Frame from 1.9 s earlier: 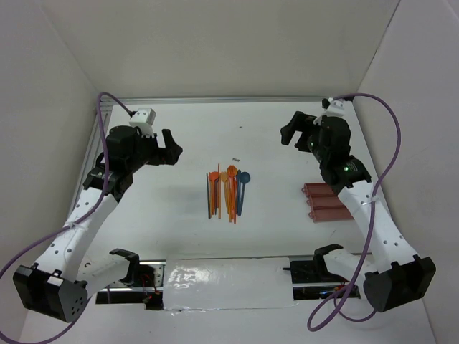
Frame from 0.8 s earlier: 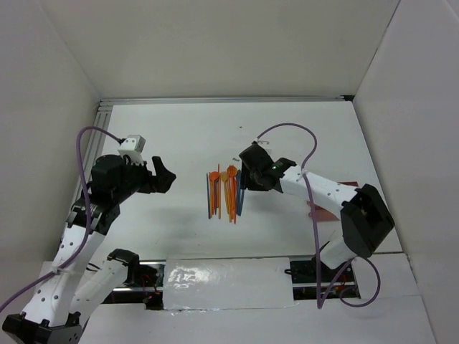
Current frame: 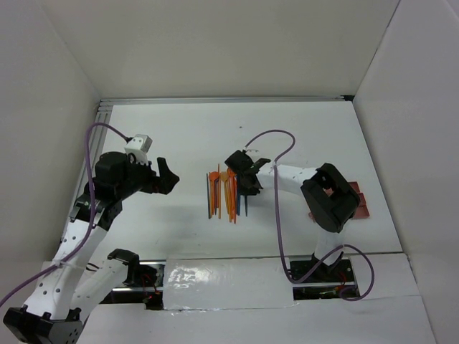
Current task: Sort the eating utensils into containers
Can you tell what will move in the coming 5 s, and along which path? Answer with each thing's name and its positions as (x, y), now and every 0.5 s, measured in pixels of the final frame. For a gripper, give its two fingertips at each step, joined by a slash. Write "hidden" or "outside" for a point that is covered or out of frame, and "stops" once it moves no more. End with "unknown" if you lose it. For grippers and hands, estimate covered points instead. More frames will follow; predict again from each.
blue spoon: (245, 193) (247, 190) (310, 150) (325, 172) (334, 185) (334, 187) (333, 188) (333, 188) hidden (333, 188) (333, 188)
robot's left gripper: (156, 173)/(178, 177) (157, 172)/(179, 176) (160, 166)/(182, 171) (161, 161)/(183, 166) (162, 159)/(184, 163) (163, 158)/(185, 163) (163, 156)/(185, 162) (164, 159)/(186, 164) (160, 171)/(181, 173) (157, 175)/(179, 176) (157, 175)/(179, 177)
robot's right gripper: (244, 193)/(247, 193) (249, 187)/(249, 187) (318, 145)/(318, 145) (335, 176)/(335, 176) (336, 187)/(336, 187) (338, 186)/(338, 186) (336, 180)/(337, 189) (263, 138)/(275, 143) (242, 178)/(251, 178) (241, 189)/(247, 189) (239, 190)/(246, 189)

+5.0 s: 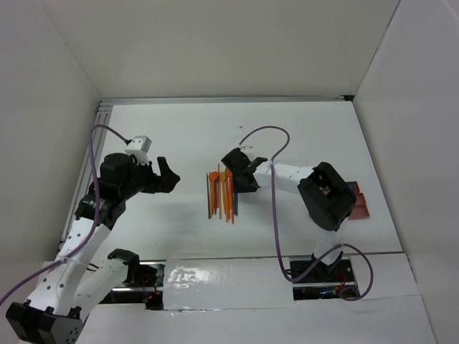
blue fork: (236, 193) (236, 193) (239, 194) (242, 195) (244, 195) (247, 196) (247, 196) (249, 197) (307, 163) (326, 173) (331, 186)
robot's left gripper: (157, 175)/(179, 177) (157, 176)/(179, 178) (157, 176)/(179, 178) (158, 177)/(180, 179) (160, 177)/(181, 180) (160, 177)/(181, 180) (160, 178)/(181, 181) (161, 180)/(182, 183) (162, 176)/(183, 178) (165, 173)/(185, 175) (164, 167)/(185, 170)
robot's right gripper: (239, 190)/(246, 189) (235, 189)/(243, 189) (238, 193)/(241, 193) (241, 196)/(251, 196) (246, 196)/(253, 197) (246, 200)/(251, 200) (248, 203)/(251, 203) (249, 210)/(249, 210) (299, 162)/(299, 162) (328, 186)/(328, 186) (323, 187)/(323, 187)

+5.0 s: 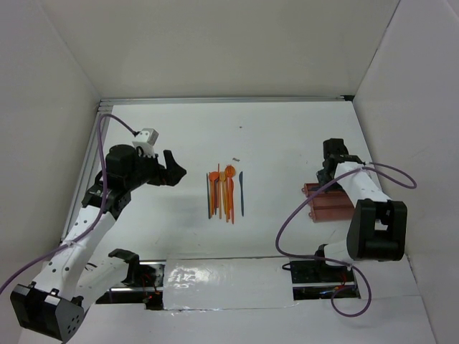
blue knife: (242, 193) (242, 193) (242, 193) (242, 193) (242, 193) (242, 193) (245, 191) (252, 186) (295, 186) (330, 187) (331, 189)
robot's left gripper: (164, 167)/(185, 170) (163, 165)/(185, 168) (165, 161)/(187, 166) (166, 162)/(187, 166) (167, 164)/(188, 168) (162, 174)/(183, 176) (152, 181)/(174, 182) (152, 182)/(175, 182) (155, 180)/(178, 181) (160, 176)/(181, 177) (163, 174)/(184, 175)
robot's right gripper: (323, 187)/(323, 187) (323, 188)/(323, 188) (319, 190)/(319, 190) (318, 177)/(320, 186) (265, 148)/(277, 155) (238, 186)/(248, 188) (240, 203)/(247, 202) (246, 199)/(246, 199) (304, 166)/(304, 166) (322, 185)/(322, 185) (325, 184)/(325, 184)

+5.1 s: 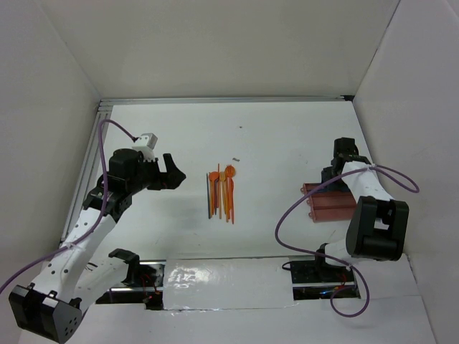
orange fork: (229, 192) (229, 192) (229, 192) (229, 191) (229, 189) (229, 189) (230, 189) (238, 185) (276, 176) (313, 178) (329, 196)
robot's left gripper: (163, 174)/(185, 175) (163, 174)/(185, 174) (163, 177)/(184, 177) (162, 182)/(183, 182) stops
robot's right gripper: (325, 183)/(325, 185) (322, 182)/(324, 189) (257, 150)/(271, 155) (235, 183)/(244, 183) (230, 190)/(238, 190) (227, 183)/(235, 183) (228, 188)/(232, 188) (232, 187)/(232, 187) (245, 166)/(245, 166) (324, 183)/(324, 183) (333, 199)/(333, 199)

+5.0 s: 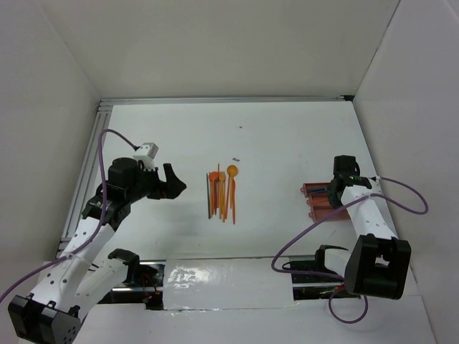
orange knife: (234, 201) (234, 201) (234, 201) (234, 201) (234, 201) (234, 201) (234, 201) (244, 196) (273, 186) (308, 187) (331, 196)
yellow-orange spoon: (230, 189) (230, 189) (230, 189) (230, 189) (230, 189) (230, 189) (230, 189) (239, 183) (254, 173) stops
robot's left gripper: (165, 183)/(185, 185) (167, 184)/(187, 185) (166, 184)/(186, 185) (166, 184)/(186, 185) (163, 190)/(183, 190) stops
robot's right gripper: (333, 200)/(333, 200) (337, 200)/(337, 200) (337, 200)/(337, 200) (335, 185)/(338, 196) (255, 155)/(266, 159) (238, 203)/(248, 203) (233, 213)/(241, 212) (240, 205)/(240, 205) (269, 175)/(269, 175) (306, 193)/(306, 193) (333, 199)/(333, 199)

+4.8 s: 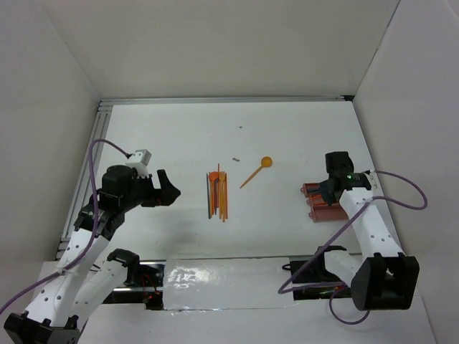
orange knife: (329, 193) (333, 200) (334, 202) (335, 203) (335, 204) hidden hidden hidden (335, 204) stops
yellow-orange spoon: (257, 172) (257, 172) (257, 172) (257, 172) (257, 172) (257, 172) (262, 168) (267, 163) (278, 165) (310, 188) (338, 208)
robot's right gripper: (325, 196)/(325, 196) (333, 197)/(333, 197) (330, 201)/(330, 201) (326, 187)/(328, 197) (268, 149)/(276, 155) (255, 163)/(263, 169) (254, 167)/(261, 172) (260, 171)/(260, 171) (297, 149)/(297, 149) (337, 204)/(337, 204) (347, 207)/(347, 208)

